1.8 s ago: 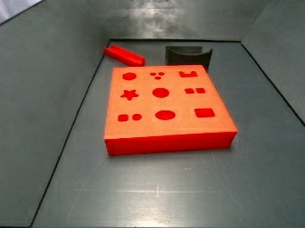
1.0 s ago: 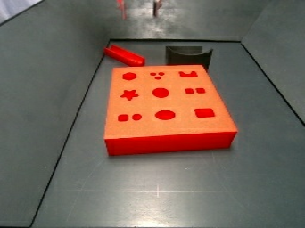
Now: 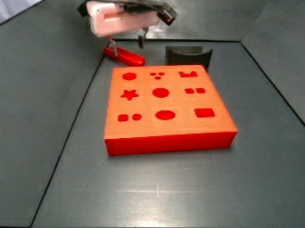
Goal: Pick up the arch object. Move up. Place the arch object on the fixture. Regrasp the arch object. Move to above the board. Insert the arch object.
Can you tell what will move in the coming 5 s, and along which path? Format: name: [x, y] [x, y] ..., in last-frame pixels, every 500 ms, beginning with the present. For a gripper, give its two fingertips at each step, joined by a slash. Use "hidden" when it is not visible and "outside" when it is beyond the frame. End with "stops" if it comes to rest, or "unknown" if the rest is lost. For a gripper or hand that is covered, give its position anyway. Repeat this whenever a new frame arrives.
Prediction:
red arch-shaped peg: [124, 56] [127, 56] [128, 56] [128, 55] [127, 51] [127, 39] [127, 20] [127, 1] [138, 14] [151, 23] [170, 20]
gripper: [141, 49]/[119, 55] [139, 55]/[119, 63] [134, 57]/[125, 61] [134, 56]/[125, 60] [133, 54]/[124, 58] [133, 40]/[124, 43] [133, 21]/[122, 24] [131, 1]/[120, 3] [141, 15]/[127, 18] [159, 28]/[145, 30] [175, 30]/[160, 32]

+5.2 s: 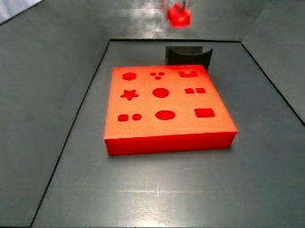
red arch-shaped peg: [179, 15] [183, 11] [188, 8] [191, 13] [191, 33] [192, 43] [191, 49] stops
gripper: [184, 19]/[169, 21] [196, 6]/[182, 8] [202, 6]/[187, 7] [200, 16]/[186, 17] [198, 42]/[185, 41] [198, 50]/[185, 50] [206, 52]/[177, 51] [211, 31]/[181, 31] [217, 11]/[184, 10] outside outside

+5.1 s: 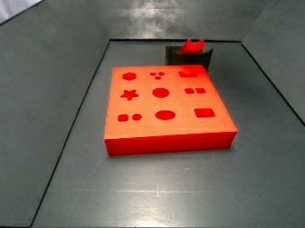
red arch-shaped peg: [191, 49] [191, 49] [191, 49] [191, 49] [191, 49] [191, 49] [191, 49] [191, 49] [201, 33] [212, 8] hidden
gripper: outside outside outside outside outside outside [212, 25]/[180, 25] [207, 47]/[177, 47] [208, 37]/[194, 36] [226, 4]/[210, 2] outside

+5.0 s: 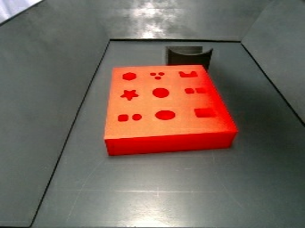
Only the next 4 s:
red arch-shaped peg: hidden hidden [166, 1] [151, 4] [160, 9] [182, 23] [192, 32] [195, 37] [197, 40]
gripper: outside outside outside outside outside [200, 0]/outside [204, 23]/[186, 24] [204, 26]/[187, 27] [209, 26]/[192, 27]

